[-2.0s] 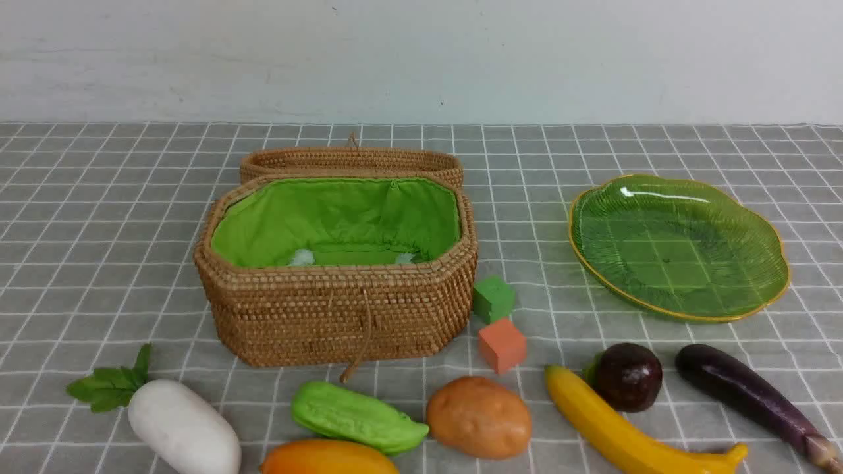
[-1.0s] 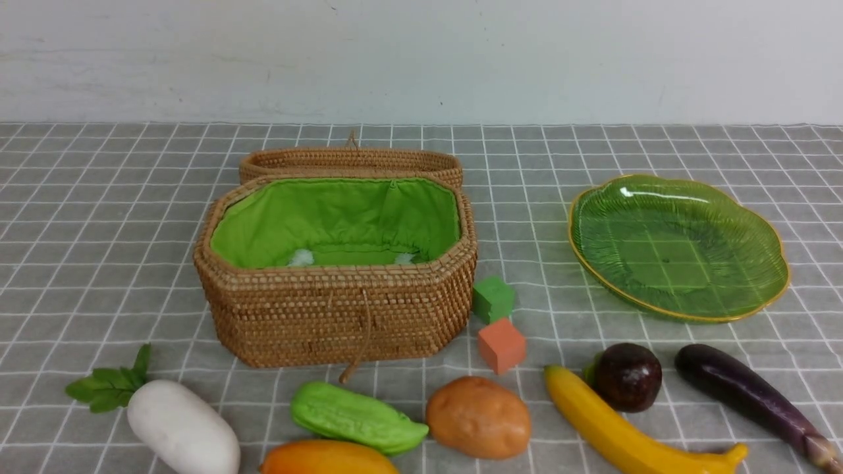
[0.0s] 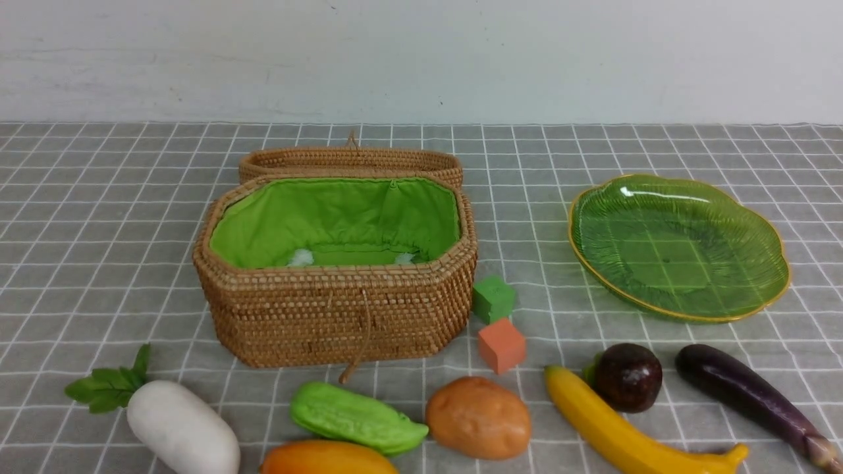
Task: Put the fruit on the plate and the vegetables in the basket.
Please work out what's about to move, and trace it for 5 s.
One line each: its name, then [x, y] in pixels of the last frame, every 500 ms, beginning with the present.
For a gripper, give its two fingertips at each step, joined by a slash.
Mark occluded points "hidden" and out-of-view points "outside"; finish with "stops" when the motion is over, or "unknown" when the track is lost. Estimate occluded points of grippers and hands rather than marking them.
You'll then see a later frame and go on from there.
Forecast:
white radish with green leaves: [169, 419] [169, 419] [169, 419] [169, 419] [160, 433] [77, 195] [275, 96] [402, 221] stops
robot's left gripper: outside outside [6, 352]/[44, 339] [112, 431]/[181, 386] [167, 458]/[216, 426] [47, 249]/[112, 216] [283, 114]/[319, 70] [359, 182]/[404, 136] [291, 221]/[352, 200] [282, 455]/outside [330, 469]/outside

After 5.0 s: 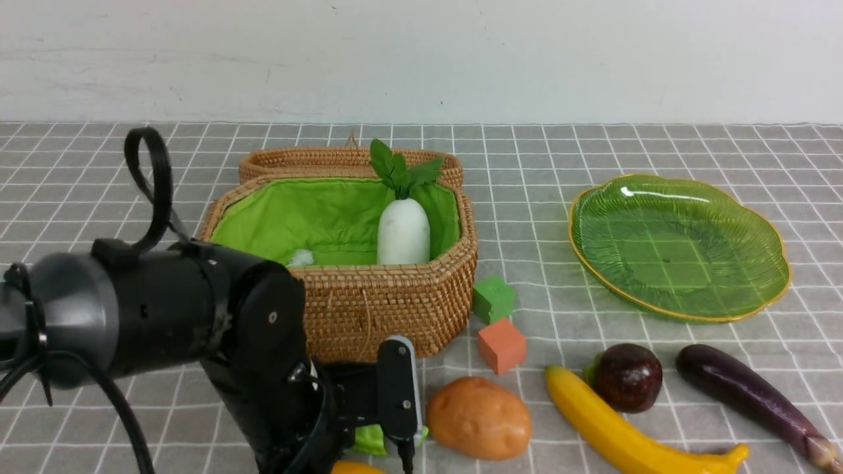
orange mango: [329, 471] [314, 471] [494, 366] [689, 172] [664, 213] [675, 223] [690, 229] stops
green bitter gourd: [357, 419] [357, 419] [357, 419] [357, 419] [357, 419] [357, 419] [357, 419] [357, 419] [358, 419] [356, 426] [338, 419]
robot's left gripper: [330, 469]/outside [316, 467]/outside [484, 334]/[506, 392] [688, 130]/[746, 158] [643, 213]/[697, 225] [642, 194]/[701, 210] [760, 94]/[761, 94] [631, 218]/[631, 218] [355, 333]/[364, 350] [356, 394]/[363, 465] [329, 429]/outside

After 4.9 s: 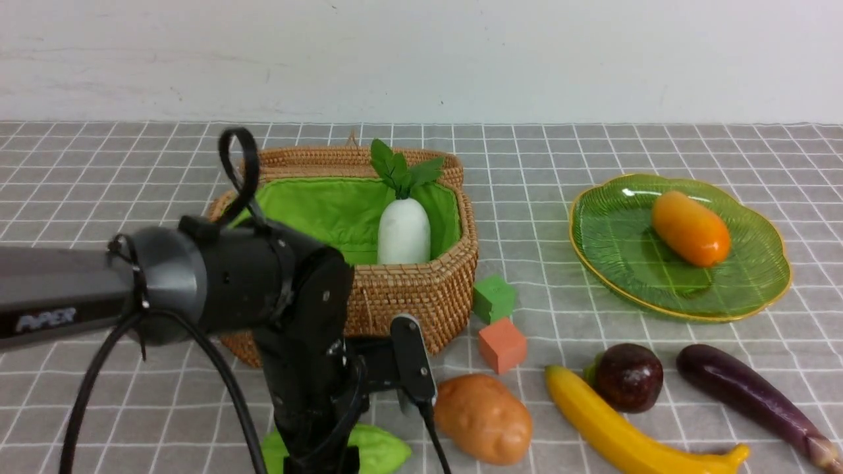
green bitter gourd: [336, 450] [348, 292] [358, 174] [358, 211] hidden hidden hidden hidden hidden [332, 258] hidden
brown potato: [482, 419] [482, 419] [482, 419] [482, 419] [482, 418] [479, 414] [476, 409] [439, 415] [424, 409] [428, 377] [428, 377]
robot's left gripper: [332, 444]/outside [306, 252]/[330, 290] [356, 196]/[392, 209] [345, 193]/[396, 218] [461, 317]/[460, 386] [521, 384]/[509, 455] [502, 383]/[493, 447] [463, 389]/[461, 455] [466, 350]/[468, 392] [393, 202]/[394, 204] [452, 315]/[502, 370]

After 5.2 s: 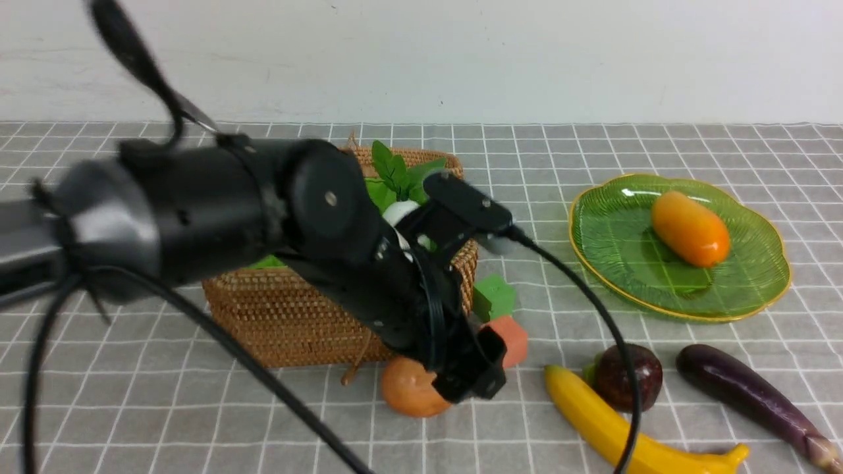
brown potato: [428, 377] [426, 377] [424, 377] [417, 375] [398, 312] [359, 257] [304, 257] [286, 259] stops
robot's left gripper: [446, 339]/[498, 388] [418, 360]/[464, 401] [417, 336]/[458, 385] [414, 349]/[451, 395] [407, 320]/[444, 373] [303, 147]/[355, 179] [294, 212]/[351, 248] [280, 208]/[329, 236] [233, 242]/[267, 259] [142, 289]/[142, 289] [84, 266]/[84, 266]

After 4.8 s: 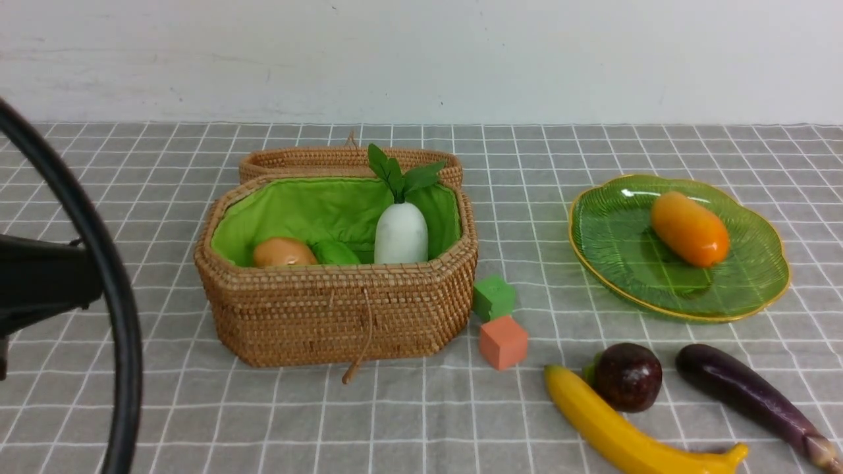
long purple eggplant: [755, 399] [755, 399] [755, 399] [755, 399] [755, 399] [755, 399] [755, 399] [755, 399] [755, 399] [756, 399] [718, 372]
robot's left gripper: [97, 271]/[97, 271] [89, 270]/[89, 270] outside outside outside outside stops
robot's right gripper: outside outside outside outside outside outside outside outside [803, 371]/outside [737, 416]/[789, 399] [762, 413]/[794, 405]

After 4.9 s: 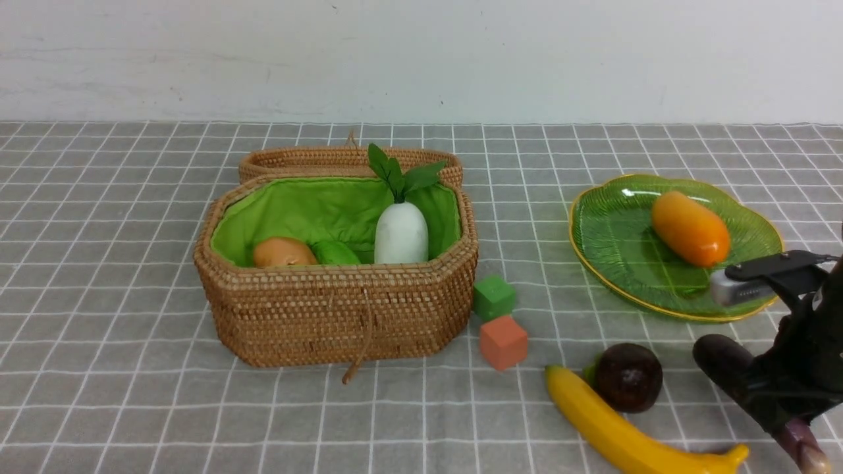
long purple eggplant: [759, 398] [554, 271] [369, 164] [343, 217] [337, 244] stops
dark purple mangosteen: [627, 377] [627, 377] [627, 377] [627, 377] [627, 377] [627, 377] [628, 385] [631, 270] [644, 215] [641, 240] hidden
robot's right gripper: [760, 422]/[791, 412] [644, 305]/[670, 287] [373, 193]/[394, 175] [357, 213]/[381, 193] [391, 213]/[436, 174] [598, 338]/[644, 312] [604, 401]/[650, 380] [577, 290]/[619, 271] [618, 221]/[667, 220] [633, 224]/[695, 221] [627, 290]/[687, 282]

